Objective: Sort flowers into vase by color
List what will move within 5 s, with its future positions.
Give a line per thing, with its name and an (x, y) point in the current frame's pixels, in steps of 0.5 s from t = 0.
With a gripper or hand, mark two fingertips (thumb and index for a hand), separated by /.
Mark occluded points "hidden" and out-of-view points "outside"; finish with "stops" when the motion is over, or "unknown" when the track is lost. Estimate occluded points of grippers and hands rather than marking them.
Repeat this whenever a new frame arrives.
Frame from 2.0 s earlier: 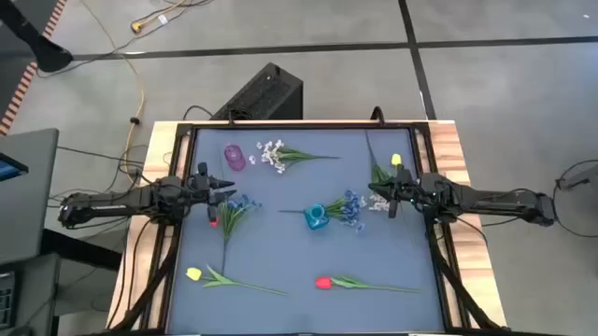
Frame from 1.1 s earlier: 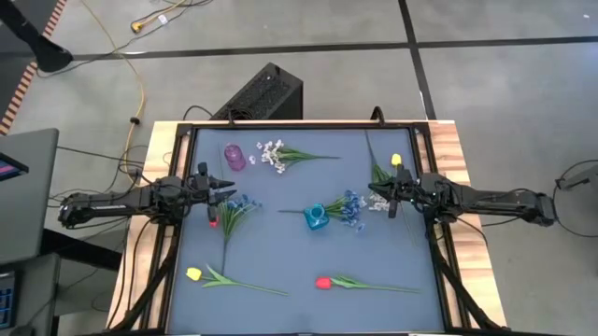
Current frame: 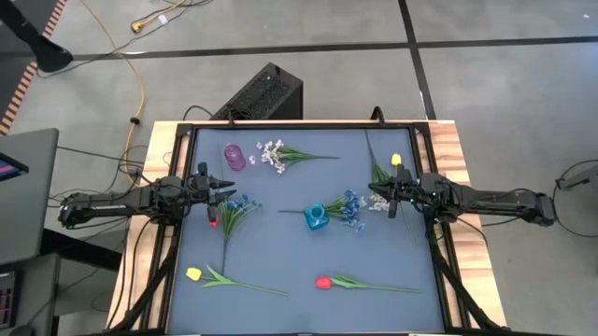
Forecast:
robot's left gripper: (235, 185)/(236, 191) (235, 185)/(236, 191) (234, 184)/(236, 186) (236, 175)/(237, 178) (248, 169)/(249, 174) (260, 155)/(263, 160) (269, 154)/(271, 159) (268, 157)/(271, 162) stops
robot's right gripper: (369, 187)/(369, 186) (369, 187)/(369, 186) (369, 187)/(369, 186) (370, 178)/(370, 177) (369, 173)/(369, 172) (384, 171)/(385, 170) (379, 165)/(381, 164) (375, 157)/(381, 153) (369, 162)/(376, 159) (369, 160)/(368, 151) (378, 161)/(371, 156)

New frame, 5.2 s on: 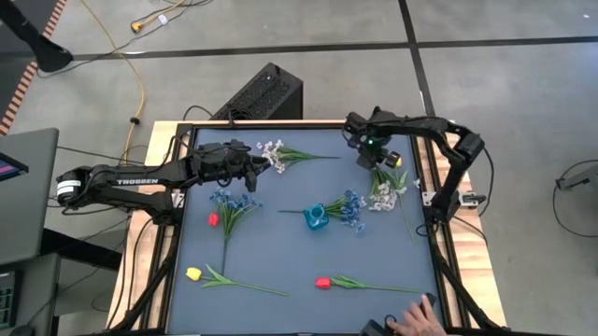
white flower bunch: (380, 181) (378, 181) (374, 182) (362, 174) (344, 150) (327, 127) (315, 124) (304, 127) (295, 129) stops
hand on the right: (389, 323)/(406, 313) (390, 326)/(402, 314) (394, 333)/(404, 322) (396, 334)/(406, 329) outside outside outside outside outside outside outside
robot's left gripper: (268, 160)/(270, 164) (268, 160)/(270, 164) (268, 160)/(270, 164) (267, 157)/(270, 160) (266, 155)/(270, 158) (267, 154)/(270, 158) (274, 151)/(275, 157) (293, 156)/(294, 168) (300, 156)/(301, 168) (299, 156)/(301, 165) (300, 162)/(300, 162)
robot's right gripper: (376, 162)/(370, 159) (376, 164)/(372, 162) (375, 169)/(375, 169) (380, 156)/(379, 156) (373, 128)/(373, 128) (340, 126)/(340, 126) (315, 138)/(315, 138) (301, 151)/(301, 151) (299, 154)/(299, 154) stops

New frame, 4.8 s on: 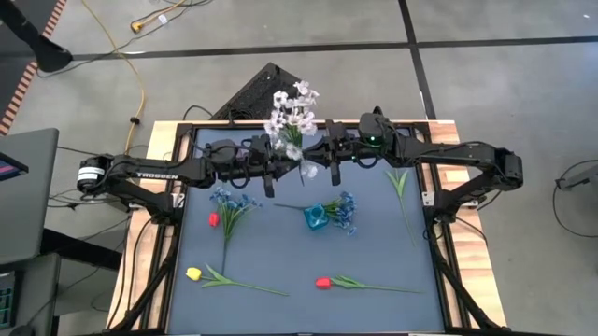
white flower bunch: (294, 130) (292, 130) (292, 130) (301, 152) (313, 162) (321, 170) (331, 179) (336, 182) stops
robot's left gripper: (300, 159)/(300, 161) (300, 162)/(300, 162) (301, 165)/(301, 166) (311, 186)/(311, 186) (319, 192)/(319, 192) (319, 194)/(319, 194) (321, 203)/(321, 203) (322, 206)/(322, 207) (319, 209)/(319, 216) (292, 184)/(294, 191) (293, 155)/(296, 160)
robot's right gripper: (299, 155)/(299, 154) (301, 158)/(301, 155) (325, 171)/(326, 161) (348, 187)/(352, 177) (356, 199)/(357, 190) (354, 200)/(356, 191) (354, 198)/(356, 189) (354, 198)/(356, 189) (354, 198)/(356, 189) (354, 195)/(356, 187) (359, 198)/(363, 191)

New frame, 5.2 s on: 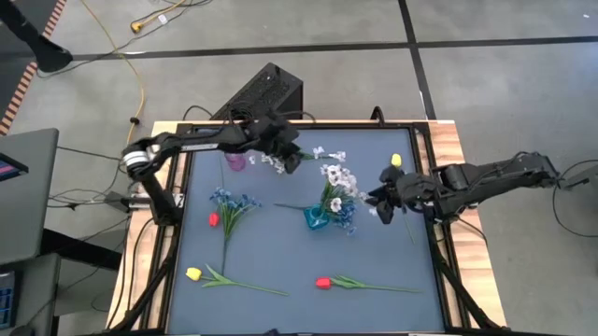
white flower bunch: (286, 156) (285, 156) (285, 156) (279, 157) (278, 142) (277, 128) (276, 113) (277, 123) (278, 132) (278, 135) (278, 138)
robot's left gripper: (300, 150)/(304, 155) (302, 153)/(303, 159) (296, 155)/(297, 160) (292, 157)/(292, 157) (297, 114)/(297, 114) (294, 97)/(294, 97) (285, 94)/(285, 94) (284, 107)/(284, 107) (287, 117)/(287, 117) stops
robot's right gripper: (365, 202)/(369, 196) (366, 211)/(370, 204) (366, 209)/(370, 203) (364, 210)/(368, 204) (378, 237)/(377, 232) (407, 199)/(395, 187) (369, 129)/(379, 116) (340, 96)/(342, 90) (314, 91)/(314, 85) (298, 95)/(297, 90) (297, 95)/(296, 95)

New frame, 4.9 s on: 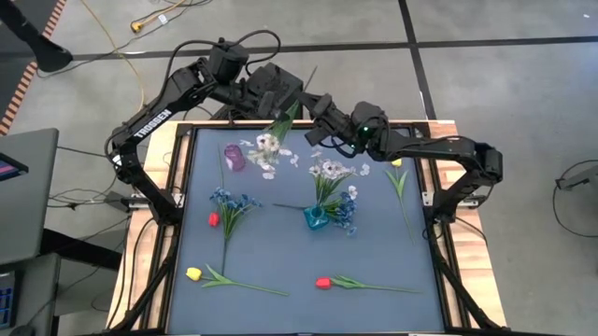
white flower bunch: (278, 136) (279, 145) (300, 96) (313, 59) (311, 57) (307, 65) (303, 67) (284, 59) (270, 102) (270, 163) (281, 180)
robot's left gripper: (288, 117)/(288, 117) (278, 79)/(279, 80) (265, 59)/(266, 68) (292, 71)/(291, 80) (309, 87)/(306, 99) (318, 95)/(315, 110) (318, 94)/(318, 99) (304, 83)/(304, 83) (289, 124)/(289, 124) (290, 179)/(290, 179) (312, 195)/(312, 195)
robot's right gripper: (297, 95)/(296, 94) (296, 101)/(296, 101) (305, 98)/(306, 97) (311, 93)/(311, 92) (308, 105)/(308, 103) (306, 117)/(306, 115) (307, 121)/(307, 118) (325, 110)/(326, 100) (361, 125)/(362, 114) (366, 141)/(366, 133) (359, 146)/(360, 138)

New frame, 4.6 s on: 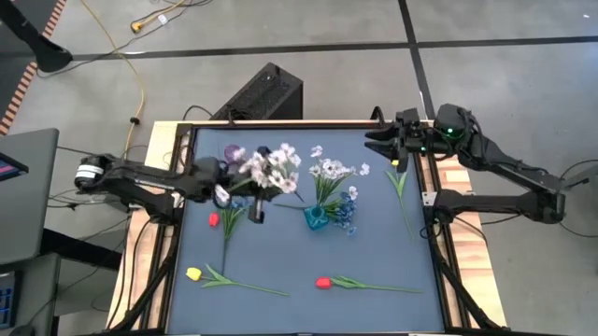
white flower bunch: (270, 175) (284, 182) (297, 188) (302, 190) (316, 196) stops
robot's left gripper: (295, 184)/(295, 184) (313, 195)/(313, 195) (315, 196)/(315, 196) (316, 199)/(316, 199) (322, 207)/(322, 207) (322, 207)/(322, 210) (313, 200)/(313, 208) (298, 203)/(297, 216) (278, 199)/(279, 211) stops
robot's right gripper: (364, 144)/(364, 136) (359, 146)/(360, 138) (359, 146)/(360, 139) (359, 146)/(360, 139) (359, 149)/(359, 141) (359, 163)/(359, 155) (359, 168)/(358, 159) (359, 165)/(359, 157) (374, 173)/(382, 170) (386, 196)/(396, 194) (399, 196)/(407, 194)

